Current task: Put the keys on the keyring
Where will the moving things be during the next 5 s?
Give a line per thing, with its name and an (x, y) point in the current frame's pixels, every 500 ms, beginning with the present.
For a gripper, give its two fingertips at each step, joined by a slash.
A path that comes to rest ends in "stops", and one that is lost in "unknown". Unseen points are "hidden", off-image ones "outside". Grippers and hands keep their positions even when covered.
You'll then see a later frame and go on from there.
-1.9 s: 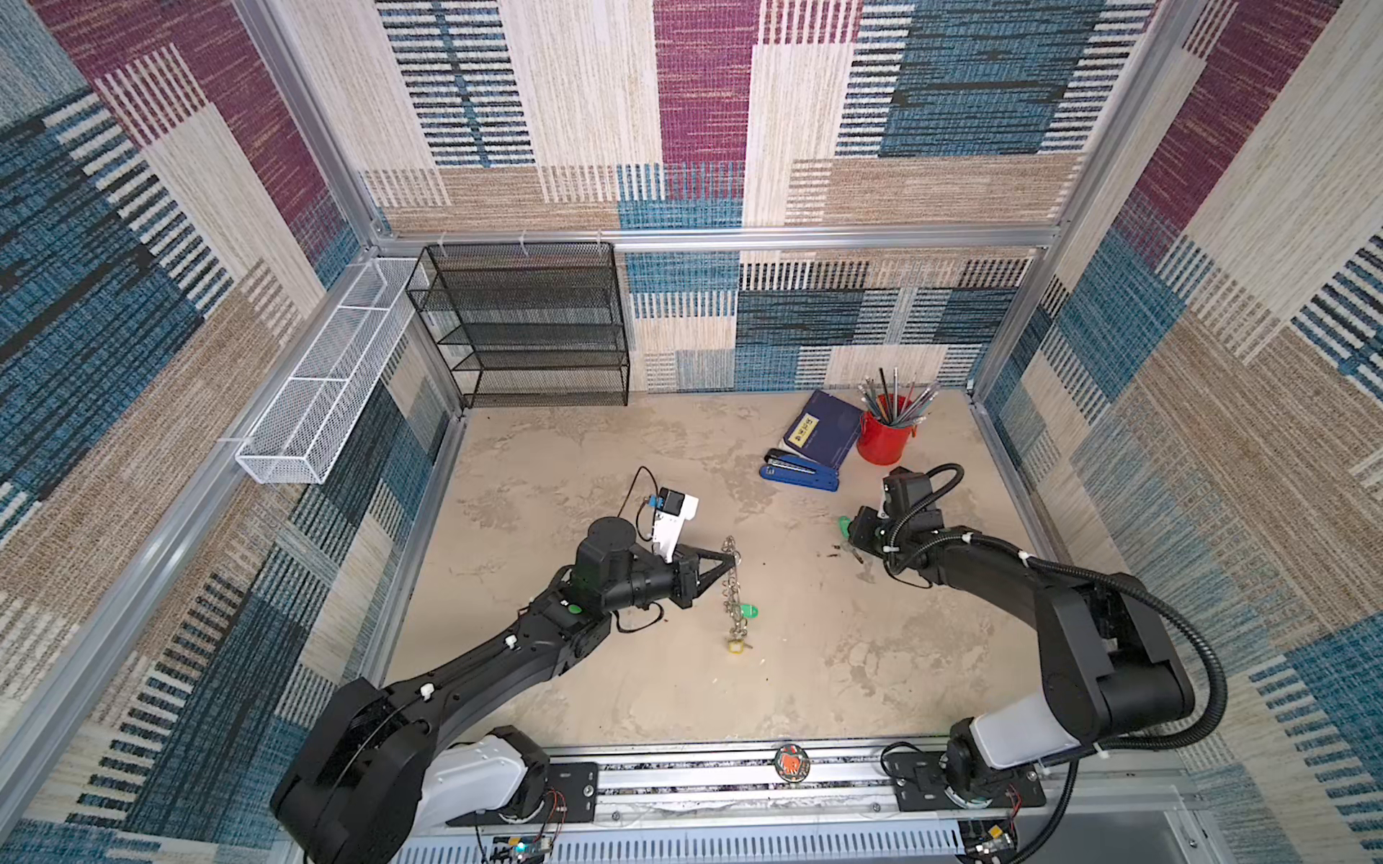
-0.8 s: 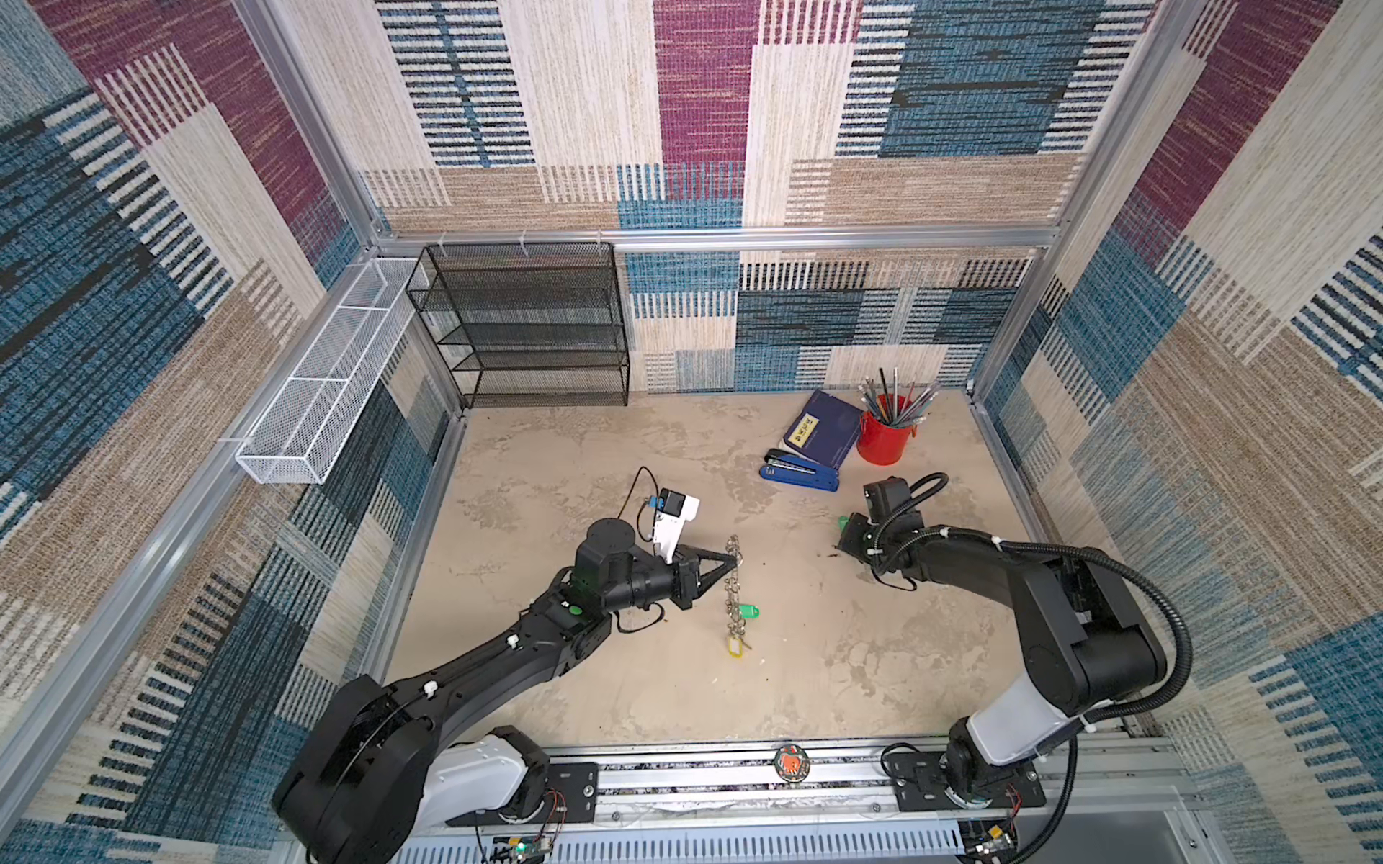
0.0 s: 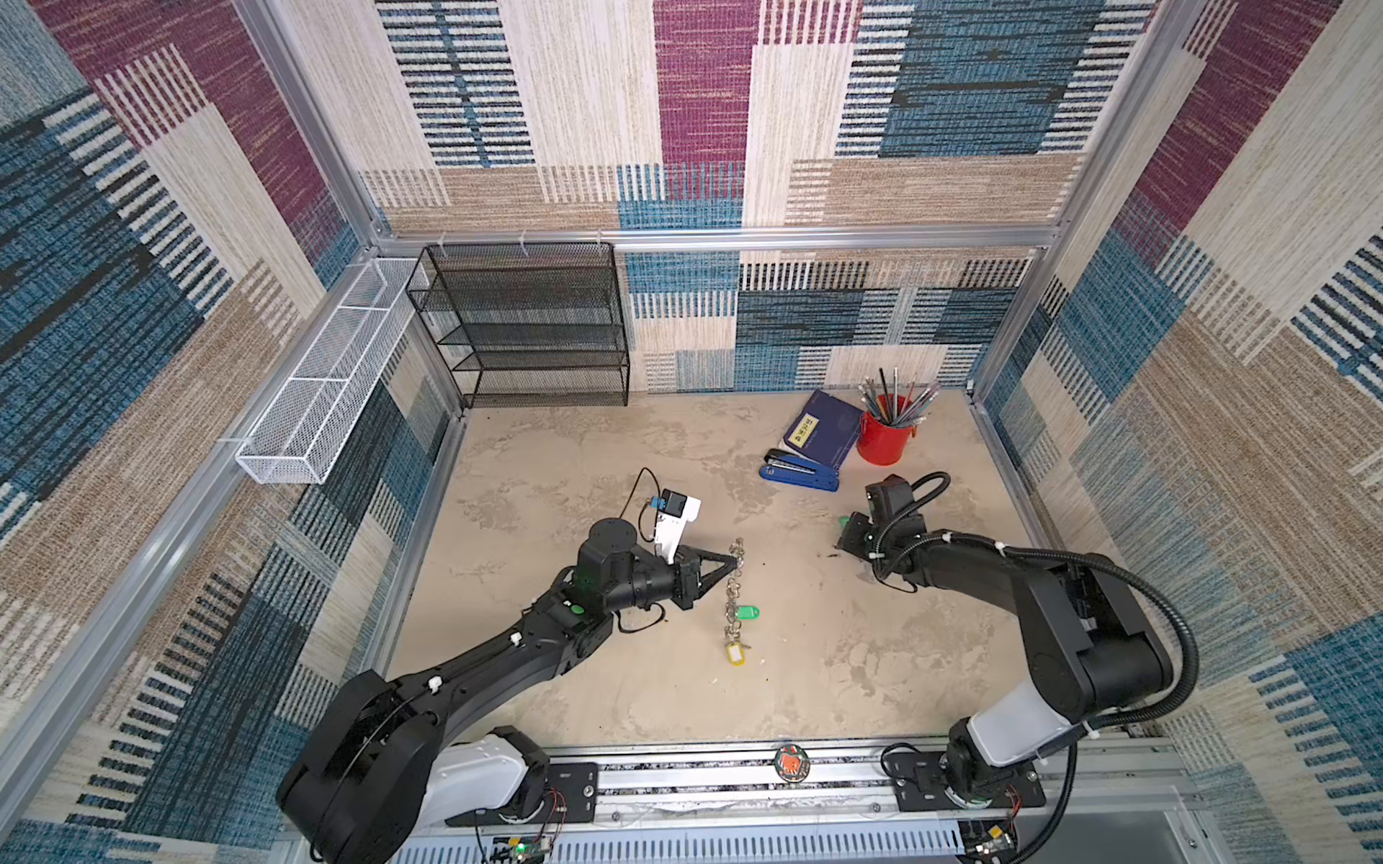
key with green tag: (843, 534) (810, 543) (780, 557) (758, 581) (749, 576) (744, 580) stops
right gripper: (838, 542)/(838, 549) (810, 538)/(810, 543) (782, 546)/(782, 551) (763, 568)/(763, 572) (754, 561)/(754, 565) (745, 561)/(745, 565) stops

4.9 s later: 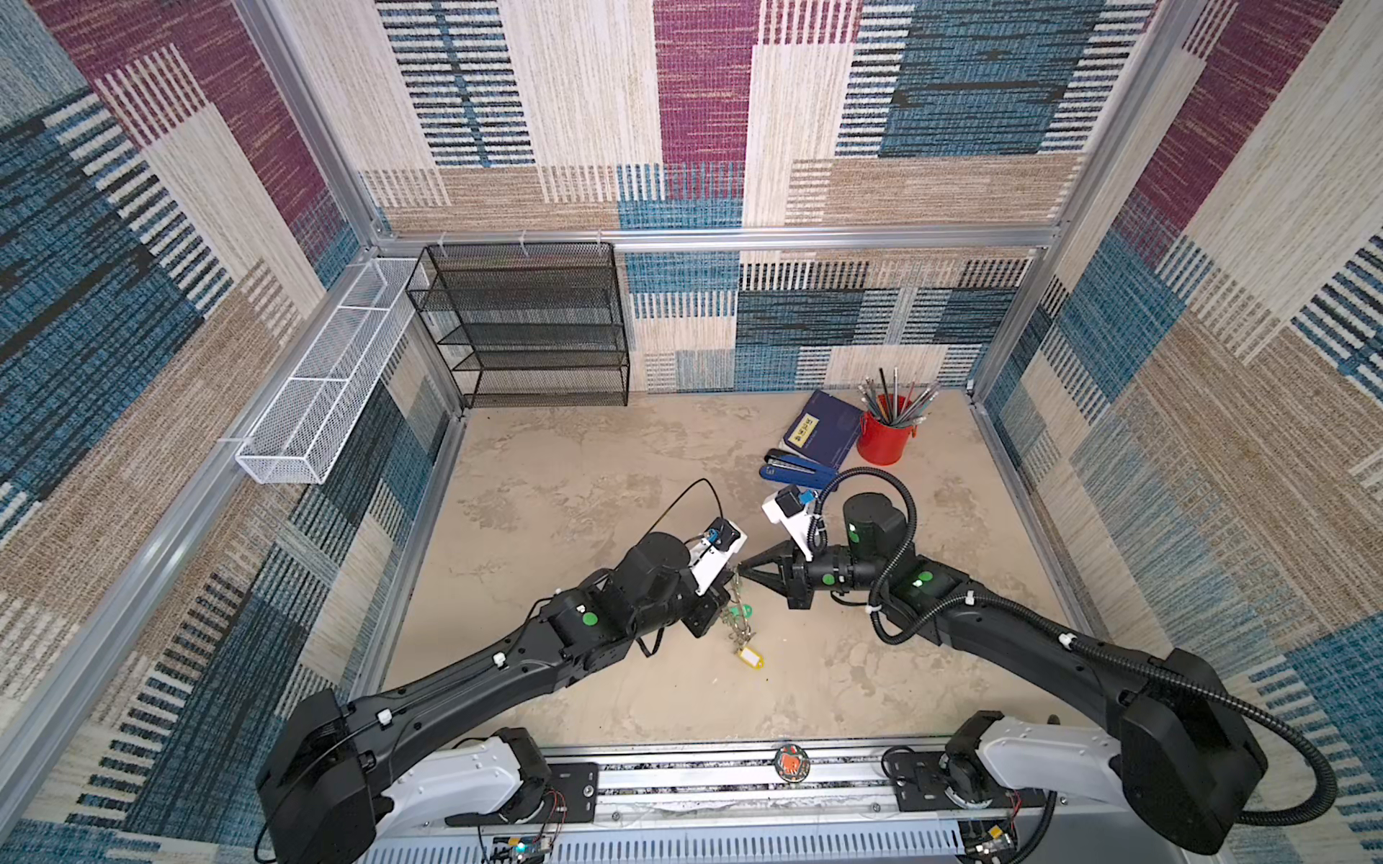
large metal keyring with keys: (737, 613) (737, 618) (735, 618) (734, 617) (733, 609) (733, 599) (734, 595) (737, 590) (749, 586) (758, 580) (759, 578)
key with green tag: (735, 581) (730, 585) (732, 587) (731, 587) (729, 580) (731, 572) (734, 568) (732, 567) (746, 570) (764, 562) (769, 564)
left gripper: (733, 572)/(730, 577) (728, 579)/(726, 583) (725, 580)/(723, 585) (724, 578)/(722, 582) (725, 568)/(724, 573) (727, 559)/(727, 564) (728, 555)/(728, 559) (734, 557)/(734, 561) (751, 555)/(751, 559) (761, 544)/(761, 549) (764, 545)/(764, 550)
right gripper: (737, 566)/(737, 570) (733, 566)/(733, 570) (731, 570)/(731, 574) (731, 570)/(731, 575) (733, 562)/(733, 567) (735, 555)/(735, 562) (741, 555)/(741, 562) (770, 527)/(763, 538) (786, 510)/(772, 538) (794, 517)/(779, 553) (791, 527)/(781, 560)

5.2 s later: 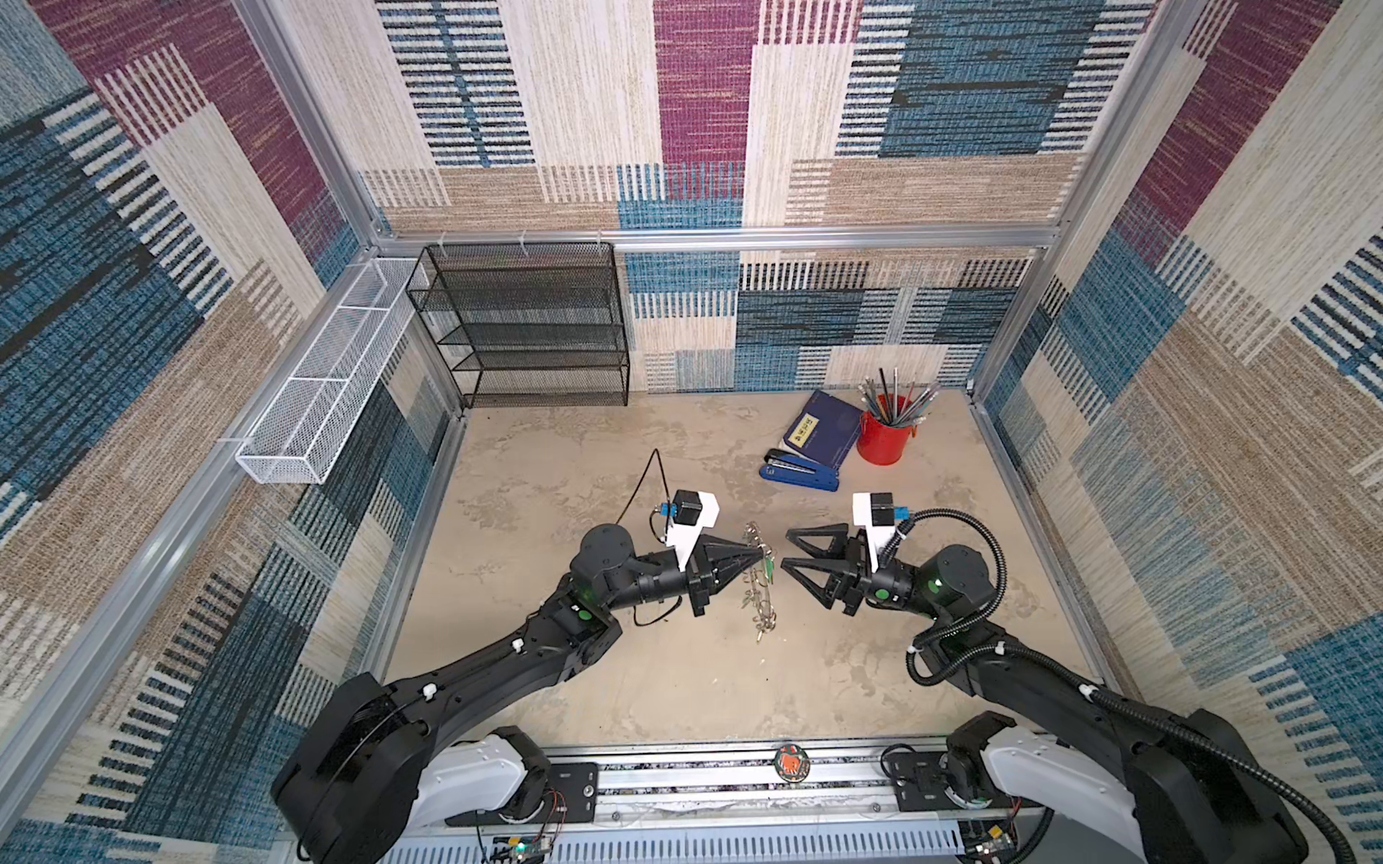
left gripper: (765, 549)/(765, 553) (767, 552)/(767, 556) (769, 553)/(769, 557) (766, 549)/(766, 559) (761, 545)/(761, 561) (742, 522)/(753, 547) (752, 520)/(761, 544) (761, 542)/(765, 564) (763, 546)/(765, 555) (764, 547)/(764, 554) (750, 561)/(750, 565)
right gripper: (787, 531)/(780, 562) (777, 543)/(774, 562) (770, 554)/(770, 562) (769, 555)/(769, 561) (769, 555)/(769, 560) (769, 553)/(769, 558) (767, 553)/(767, 559) (763, 555)/(763, 559) (761, 553)/(761, 560) (761, 554)/(761, 562) (771, 537)/(765, 562)

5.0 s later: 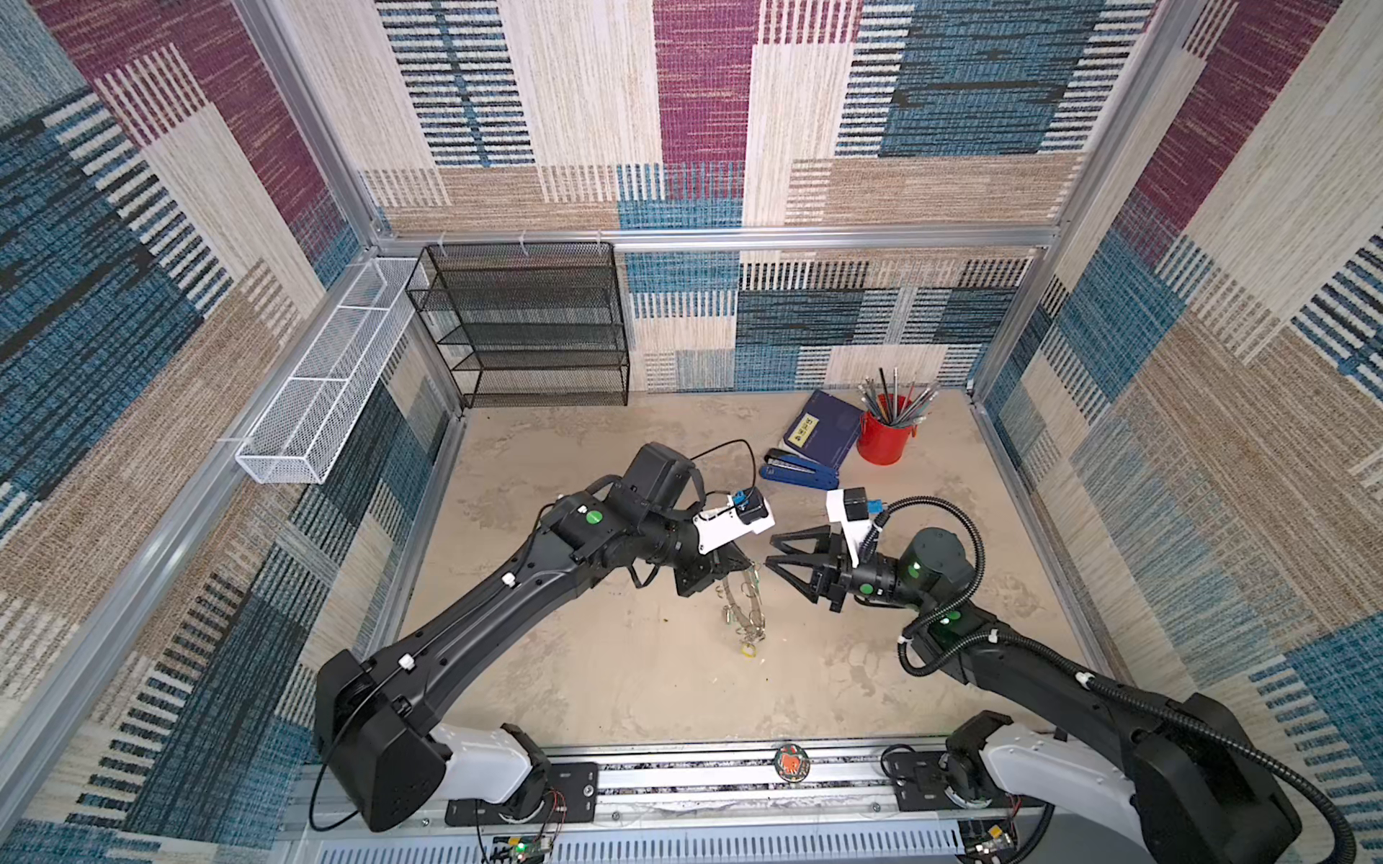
large metal keyring with keys: (741, 600) (748, 592) (749, 592) (748, 592) (754, 588) (759, 585) (764, 582) (765, 575) (755, 583) (775, 586) (770, 587)
right gripper: (771, 536)/(765, 562) (761, 551)/(758, 570) (759, 554)/(757, 570) (755, 560)/(755, 569) (766, 551)/(763, 557) (789, 530)/(778, 536) (813, 509)/(793, 515) (820, 510)/(802, 524) (793, 528)/(785, 554) (779, 539)/(773, 557) (768, 550)/(768, 557)

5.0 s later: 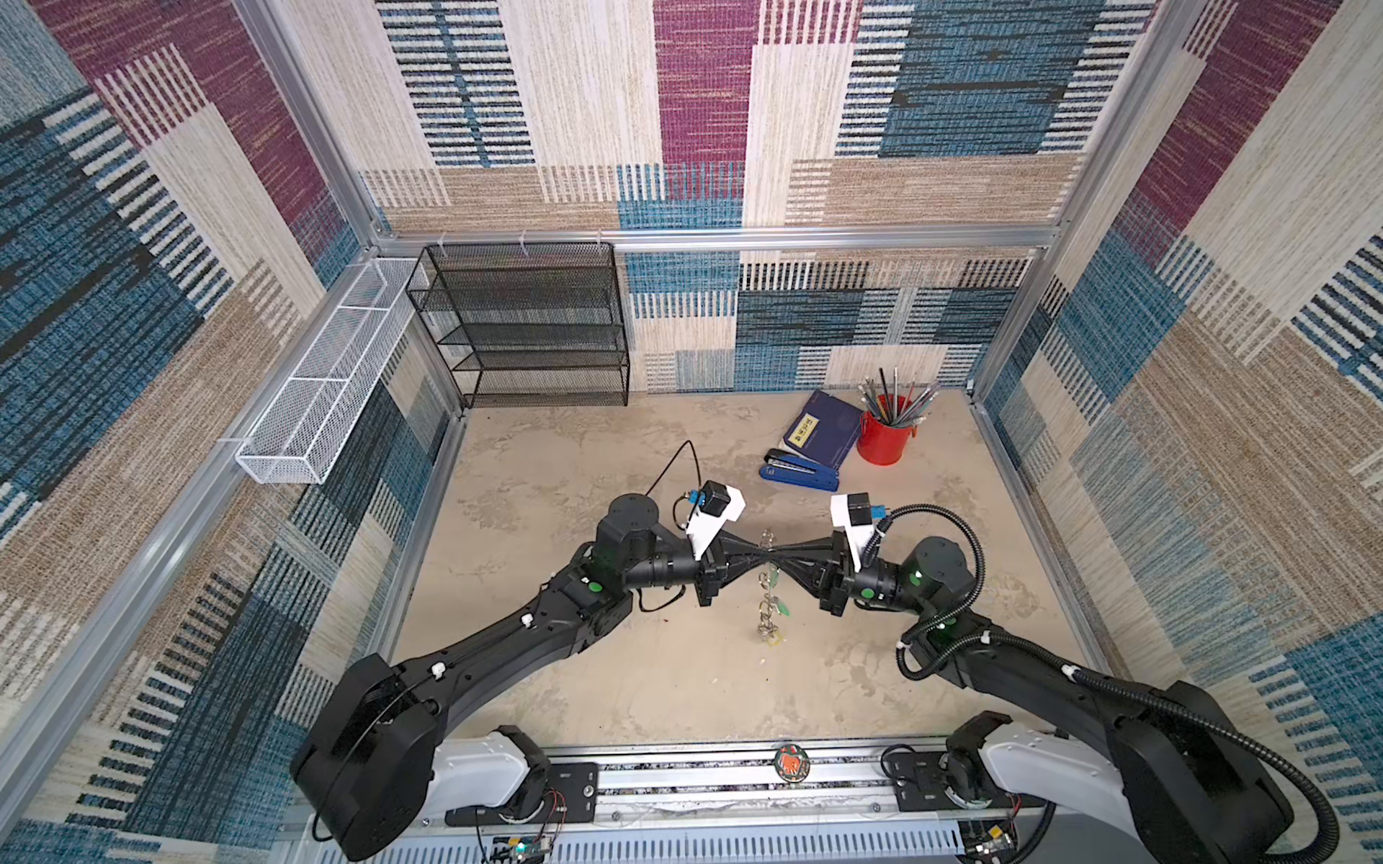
left gripper: (769, 553)/(769, 557) (763, 542)/(765, 559) (746, 531)/(754, 557) (759, 539)/(765, 563) (763, 548)/(765, 559) stops

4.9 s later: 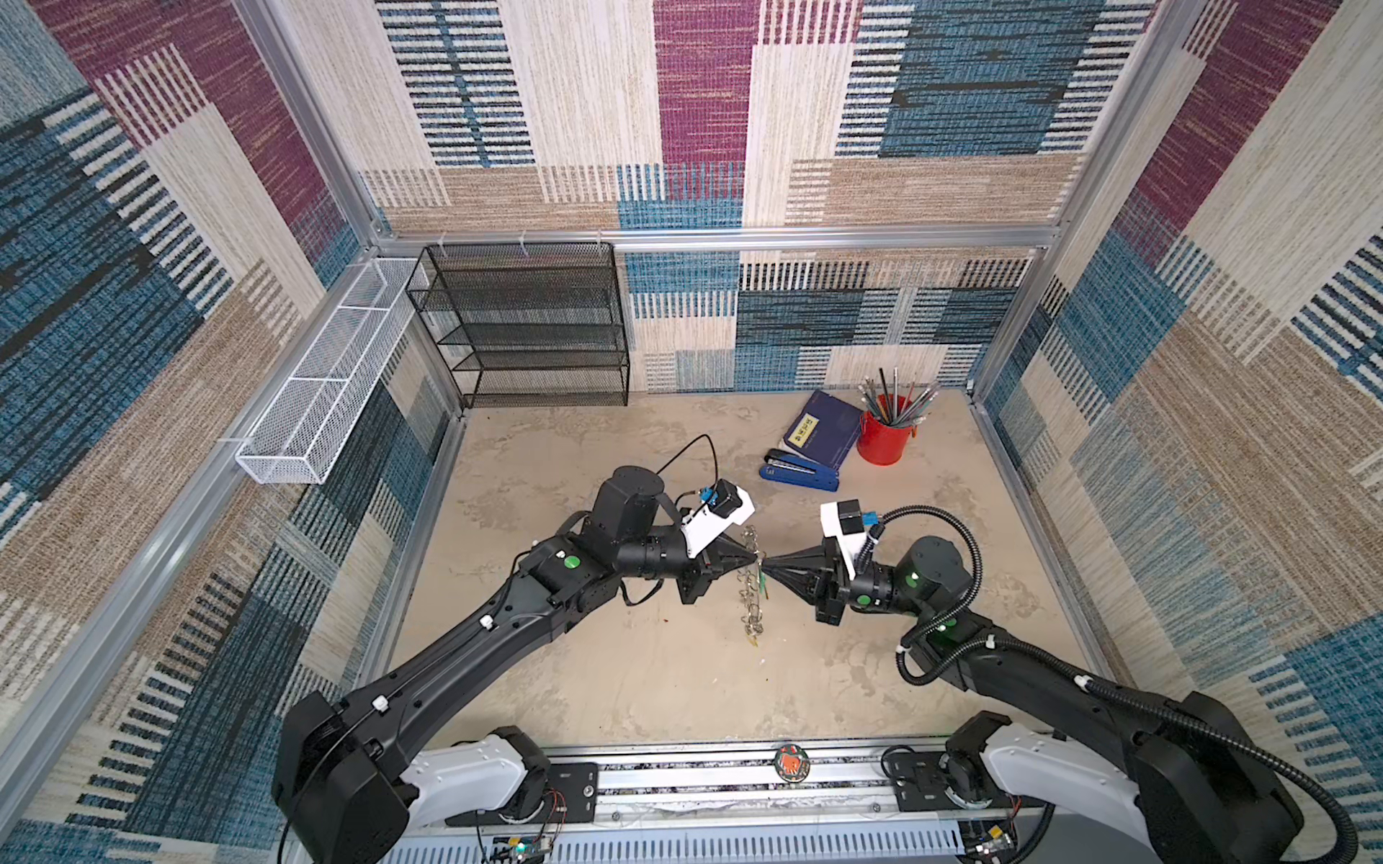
large metal keyring with keys: (752, 588) (747, 590) (753, 583) (764, 596) (769, 598) (771, 604) (763, 598) (757, 612) stops
right gripper: (761, 562)/(761, 568) (760, 561)/(759, 568) (767, 547)/(765, 566) (779, 537)/(775, 556) (772, 548)/(770, 565) (770, 554)/(769, 562) (766, 557)/(766, 563) (763, 561)/(763, 565) stops

